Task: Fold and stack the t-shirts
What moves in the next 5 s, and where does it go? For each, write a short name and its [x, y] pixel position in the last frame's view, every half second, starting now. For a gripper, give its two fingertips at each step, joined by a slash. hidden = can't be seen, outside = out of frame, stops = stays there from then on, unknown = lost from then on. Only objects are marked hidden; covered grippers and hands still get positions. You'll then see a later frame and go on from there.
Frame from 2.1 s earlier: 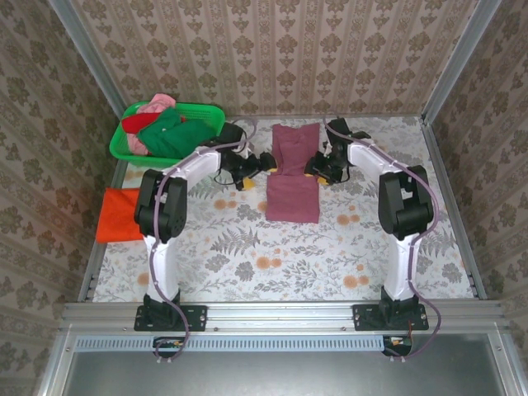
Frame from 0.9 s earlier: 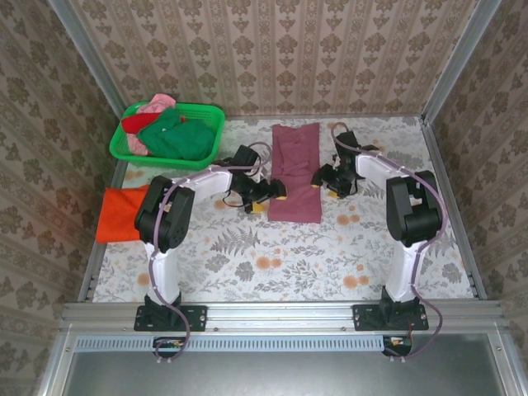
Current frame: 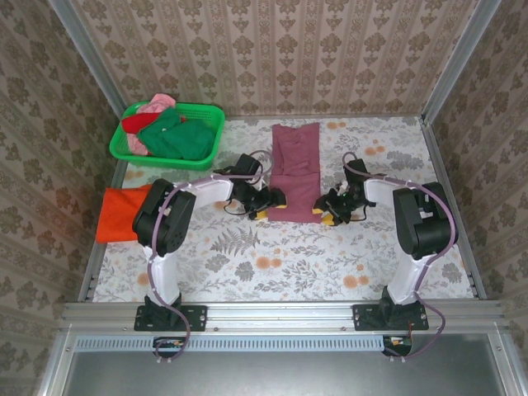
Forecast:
maroon t-shirt: [295, 173] [295, 173] [294, 174] [304, 197] [309, 204] [309, 193] [313, 183] [315, 183] [319, 184] [315, 186] [296, 198]
robot's left gripper: [269, 216]/[285, 207] [269, 216]/[283, 208] [278, 218]/[278, 218] [276, 235]/[276, 235] [278, 227]/[279, 226] [292, 184]/[293, 184] [297, 168]/[306, 158] [278, 169]/[296, 155] [270, 191]/[290, 179] [267, 190]/[287, 179] [265, 189]/[285, 179]
robot's right gripper: [314, 213]/[321, 220] [313, 216]/[313, 217] [313, 216]/[313, 216] [316, 239]/[316, 239] [318, 237]/[318, 237] [320, 195]/[320, 195] [328, 181]/[328, 181] [336, 172]/[352, 185] [318, 162]/[334, 162] [328, 169]/[328, 169] [304, 188]/[305, 188]

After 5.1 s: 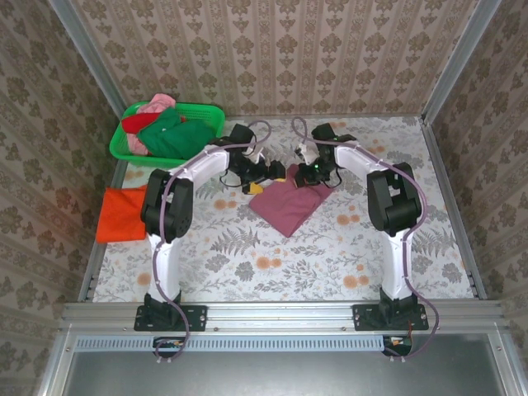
maroon t-shirt: [292, 200] [290, 201] [288, 201] [286, 201] [285, 207] [287, 215] [291, 221] [293, 219] [295, 211] stops
robot's left gripper: [263, 190]/[284, 181] [250, 186]/[271, 181] [238, 185]/[260, 178] [236, 186]/[257, 180] [235, 186]/[257, 179] [242, 190]/[261, 180] [272, 196]/[282, 192] [276, 213]/[276, 213] stops
robot's right gripper: [297, 185]/[299, 185] [290, 183]/[299, 181] [286, 190]/[293, 186] [288, 189]/[300, 182] [290, 194]/[291, 193] [293, 206]/[293, 206] [295, 205]/[295, 205] [299, 200]/[299, 200] [303, 187]/[303, 187] [304, 187]/[304, 187] [308, 192]/[311, 189]

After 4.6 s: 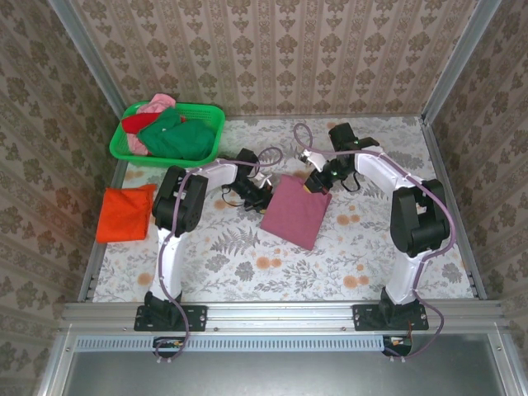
maroon t-shirt: [295, 212] [295, 214] [292, 214] [288, 215] [284, 215] [282, 216] [274, 219] [237, 219] [199, 216] [161, 213] [141, 212]
robot's left gripper: [275, 213]/[276, 213] [269, 214]/[277, 211] [249, 208]/[260, 204] [262, 204]/[284, 203] [262, 206]/[282, 205] [271, 207]/[272, 207] [261, 209]/[262, 209] [228, 207]/[229, 207] [181, 203]/[181, 203] [149, 201]/[150, 201] [127, 193]/[128, 193]
robot's right gripper: [305, 187]/[306, 187] [305, 194]/[314, 185] [310, 181]/[327, 177] [311, 197]/[326, 205] [294, 197]/[302, 201] [292, 197]/[299, 201] [301, 182]/[319, 193] [294, 181]/[312, 189] [258, 191]/[271, 186] [223, 195]/[230, 173] [224, 203]/[230, 183]

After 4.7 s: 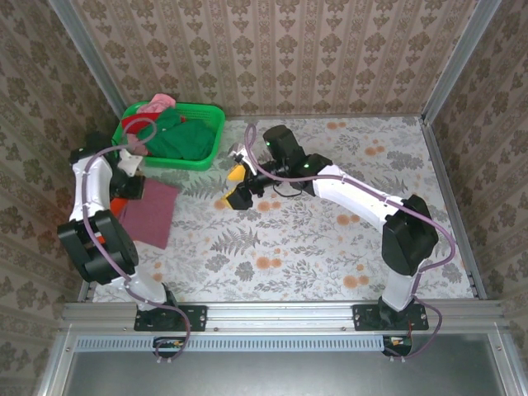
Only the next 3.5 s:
maroon t-shirt: [146, 212] [137, 212] [128, 212] [122, 213] [115, 217] stops
robot's left gripper: [138, 196]/[139, 196] [122, 195]/[123, 195] [109, 194]/[109, 194] [103, 201]/[109, 201] [95, 192]/[126, 189] [134, 186]/[164, 182] [155, 198]/[186, 200] [158, 189]/[187, 189]
robot's right gripper: [223, 200]/[229, 179] [224, 204]/[230, 185] [223, 207]/[231, 188] [221, 204]/[229, 186] [220, 203]/[229, 187] [255, 182]/[272, 172] [348, 177]/[377, 178] [360, 178]/[389, 180]

